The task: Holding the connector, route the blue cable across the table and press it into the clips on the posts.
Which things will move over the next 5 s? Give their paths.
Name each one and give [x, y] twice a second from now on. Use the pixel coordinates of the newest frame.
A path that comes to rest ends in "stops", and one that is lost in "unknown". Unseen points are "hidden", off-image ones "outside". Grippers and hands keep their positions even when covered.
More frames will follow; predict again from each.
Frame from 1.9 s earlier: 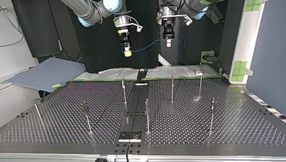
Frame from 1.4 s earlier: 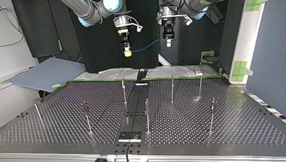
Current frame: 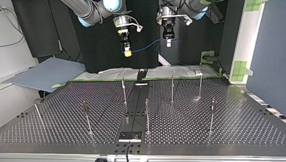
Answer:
blue cable with connector: [161, 40] [161, 40] [161, 40] [161, 40] [161, 39] [162, 39] [163, 40] [163, 39] [168, 42] [174, 48] [179, 57]
robot's left gripper: [169, 46] [169, 46] [169, 46] [169, 46] [169, 46] [169, 46] [171, 45] [171, 46] [179, 50] [190, 56] [194, 63]
robot's right gripper: [129, 53] [129, 53] [129, 53] [129, 53] [129, 53] [129, 53] [131, 51] [131, 49] [136, 56] [141, 65] [145, 72]

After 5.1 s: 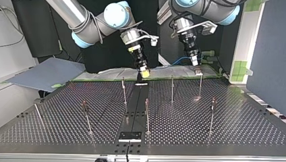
blue cable with connector: [181, 59] [187, 64] [189, 74] [197, 83] [202, 90] [204, 97] [205, 101] [206, 102] [204, 106] stops
robot's left gripper: [195, 64] [202, 66] [213, 76] [223, 86] [231, 96] [230, 104] [233, 107] [228, 115] [229, 116] [230, 113] [223, 102]
robot's right gripper: [146, 73] [153, 76] [158, 82] [164, 86] [167, 93] [170, 101] [171, 111] [170, 113] [165, 114] [167, 109] [166, 109]

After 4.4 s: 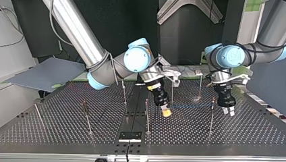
blue cable with connector: [205, 106] [204, 106] [204, 106] [204, 106] [203, 106] [203, 106] [202, 106] [201, 106] [201, 105] [201, 103] [199, 96]
robot's left gripper: [230, 114] [225, 104] [219, 91] [214, 87] [212, 92] [206, 97] [202, 102] [201, 108] [198, 108] [198, 107] [196, 98]
robot's right gripper: [167, 110] [166, 109] [166, 109] [166, 108] [166, 108] [165, 108] [162, 109] [162, 109] [161, 109] [161, 108] [159, 100]

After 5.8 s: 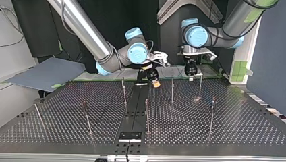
robot's left gripper: [191, 80] [186, 74] [185, 79] [183, 81] [184, 88] [186, 95] [187, 93] [188, 86] [183, 77] [173, 75] [161, 76]
robot's right gripper: [156, 82] [155, 75] [151, 82] [150, 83] [146, 86] [142, 90] [142, 90] [142, 89] [142, 87] stops

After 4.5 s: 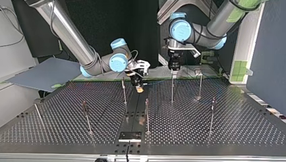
blue cable with connector: [196, 78] [196, 78] [196, 78] [196, 78] [196, 78] [195, 78] [194, 78] [193, 79] [191, 81] [189, 83] [186, 84]
robot's left gripper: [173, 75] [161, 76] [161, 80] [159, 85] [158, 87] [158, 87] [160, 88] [160, 90] [164, 93] [167, 98] [164, 104]
robot's right gripper: [141, 87] [140, 87] [139, 87] [139, 87] [139, 87] [139, 87] [138, 90] [137, 93] [134, 98] [130, 99] [129, 99]

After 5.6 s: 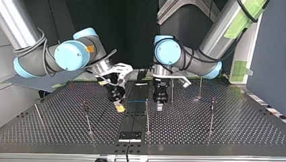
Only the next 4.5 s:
blue cable with connector: [183, 85] [181, 86] [180, 87] [179, 87] [178, 87] [177, 86] stops
robot's left gripper: [160, 110] [159, 117] [162, 119] [162, 115] [164, 104] [157, 94] [145, 89] [132, 86] [132, 96] [133, 102]
robot's right gripper: [123, 105] [120, 110] [114, 113] [112, 114] [110, 114] [106, 115] [106, 114] [104, 111] stops

